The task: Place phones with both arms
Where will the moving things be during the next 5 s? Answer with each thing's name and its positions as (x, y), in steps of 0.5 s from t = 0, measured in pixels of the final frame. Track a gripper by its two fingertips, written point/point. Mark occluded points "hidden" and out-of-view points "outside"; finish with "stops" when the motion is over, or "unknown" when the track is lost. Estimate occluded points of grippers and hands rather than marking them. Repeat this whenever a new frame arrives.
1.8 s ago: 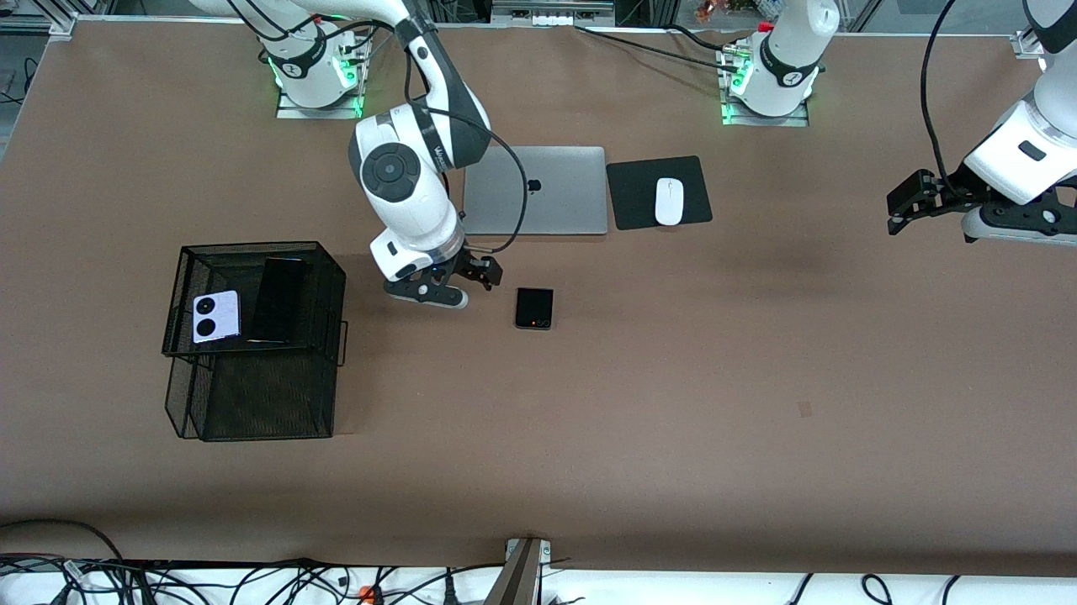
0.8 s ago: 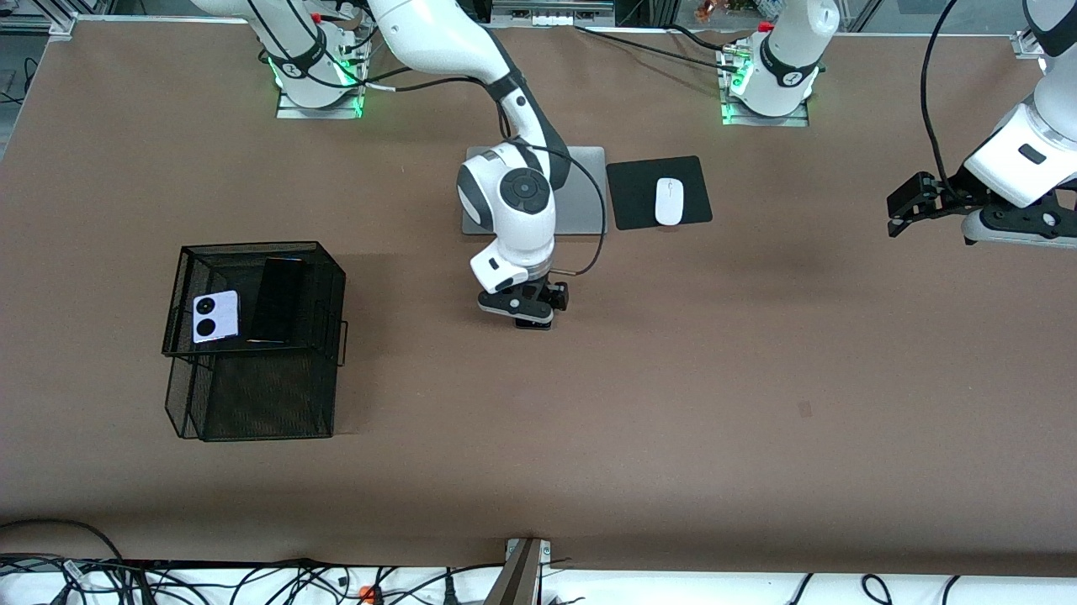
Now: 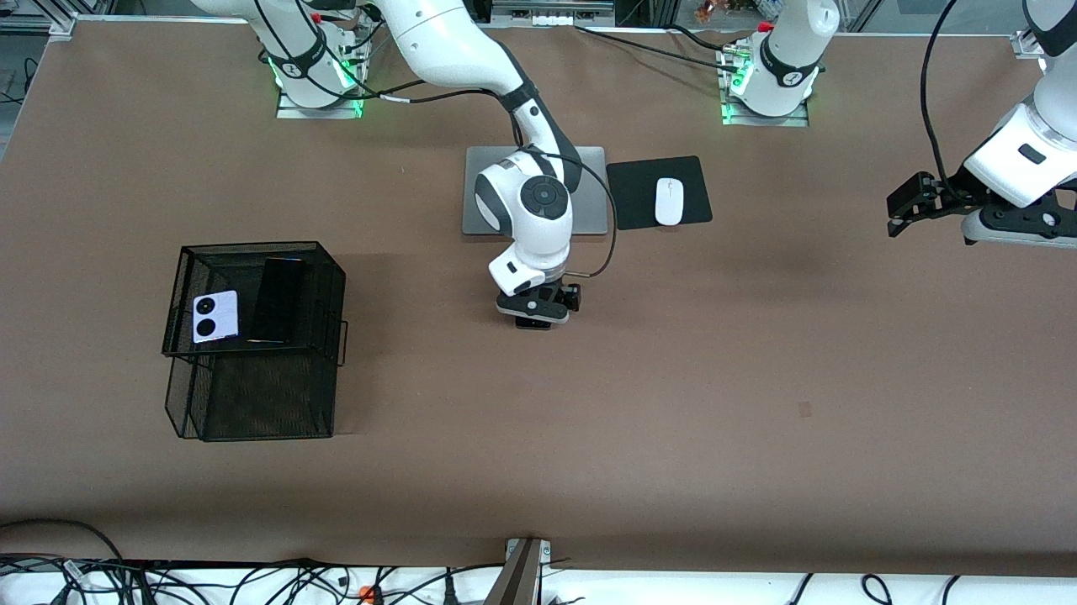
small black folded phone: (533, 308) (533, 308) (533, 308) (533, 308) (533, 308) (533, 308) (533, 308) (533, 308) (533, 307) (523, 309) (462, 329)
robot's right gripper: (517, 307)/(560, 316) (516, 308)/(558, 317) (515, 314)/(556, 321) (520, 307)/(563, 315) (518, 309)/(562, 316) (513, 312)/(556, 319) (515, 316)/(558, 323) (518, 319)/(554, 324) (514, 320)/(550, 323) (492, 316)/(531, 319) (424, 340)/(467, 339)

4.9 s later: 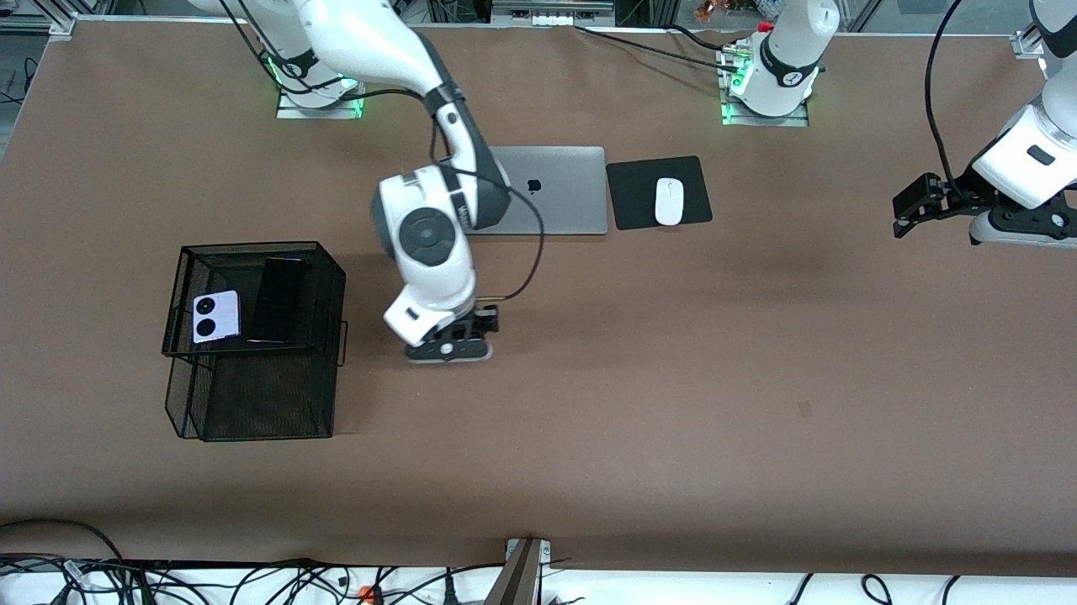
small black folded phone: (475, 326) (389, 344) (303, 363) (223, 380) (232, 388) (241, 396) stops
robot's right gripper: (438, 337)/(480, 336) (328, 357)/(373, 349) (206, 371)/(253, 362) (187, 398)/(233, 391) (218, 403)/(260, 399) (224, 408)/(265, 405) (216, 405)/(264, 403) (197, 365)/(245, 360) (162, 306)/(208, 297) (112, 251)/(171, 249) (32, 208)/(97, 214)

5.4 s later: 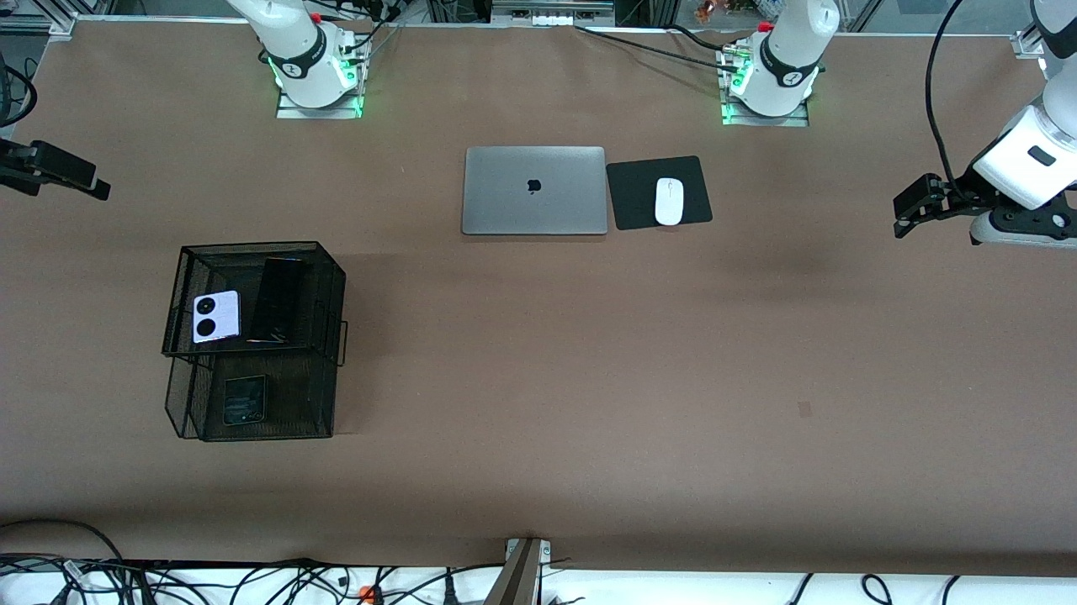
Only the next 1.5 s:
robot's right gripper: (41, 190)/(106, 195) (69, 186)/(132, 189) (90, 164)/(152, 164) (107, 153)/(172, 149)

